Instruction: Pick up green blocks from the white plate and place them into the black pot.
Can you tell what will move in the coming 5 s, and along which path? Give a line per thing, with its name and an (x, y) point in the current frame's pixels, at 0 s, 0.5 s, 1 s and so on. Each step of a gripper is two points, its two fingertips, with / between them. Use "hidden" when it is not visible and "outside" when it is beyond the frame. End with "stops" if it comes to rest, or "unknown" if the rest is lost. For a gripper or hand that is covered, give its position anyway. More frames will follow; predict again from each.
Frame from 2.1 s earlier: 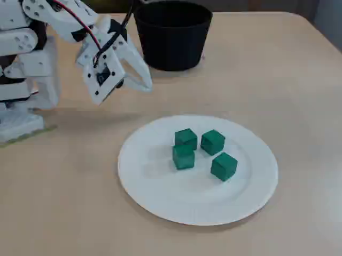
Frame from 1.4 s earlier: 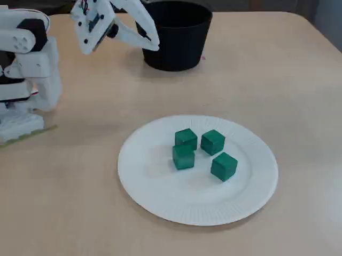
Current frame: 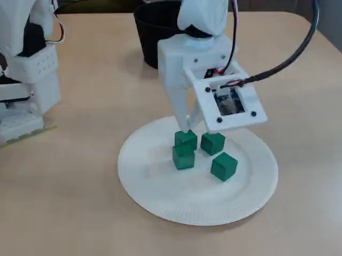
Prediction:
green block: (224, 166) (224, 166) (224, 166) (225, 167) (227, 167) (257, 117) hidden (170, 10) hidden hidden hidden
gripper: (186, 130)/(186, 130) (185, 148)/(217, 142) (199, 157)/(235, 146) (207, 169)/(240, 157) (220, 182)/(232, 178) (254, 122)/(270, 117) outside (174, 19)/(181, 13) (182, 11)/outside (166, 58)/(166, 58) (143, 131)/(143, 131)

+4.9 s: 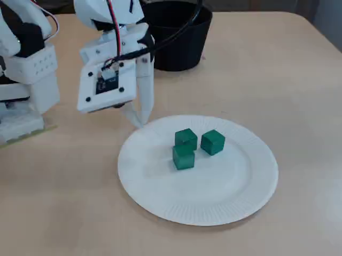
green block: (183, 157) (183, 157) (183, 157) hidden hidden (266, 10) hidden hidden hidden hidden hidden
gripper: (144, 126)/(144, 126) (153, 142)/(205, 133) (161, 150)/(213, 143) (163, 164)/(207, 161) (186, 156)/(200, 154) outside outside (176, 10)/outside (170, 36)/(170, 36) (181, 69)/(181, 69) (201, 111)/(207, 107)

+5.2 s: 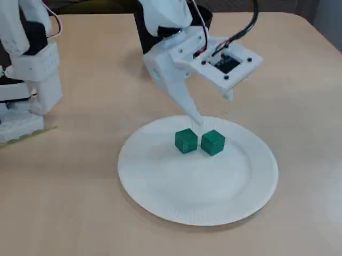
green block: (213, 142) (213, 142) (214, 141) (229, 85) (250, 1) hidden hidden hidden hidden hidden hidden
gripper: (204, 124)/(230, 105) (205, 146)/(230, 128) (205, 151)/(220, 140) (240, 114)/(248, 105) outside outside (191, 7)/outside (203, 56)/(203, 56) (171, 113)/(171, 113) (165, 125)/(191, 109) (173, 140)/(197, 126)

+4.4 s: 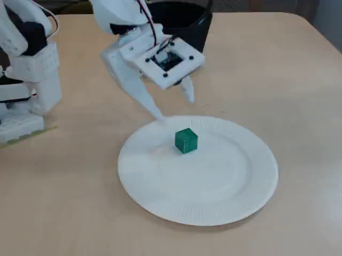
green block: (186, 141) (186, 141) (187, 141) (199, 117) (238, 19) hidden hidden hidden hidden hidden hidden
gripper: (167, 122)/(192, 105) (171, 138)/(195, 124) (178, 153)/(201, 140) (189, 150)/(200, 144) outside outside (169, 0)/outside outside outside (153, 33)/(153, 33) (142, 82)/(142, 82)

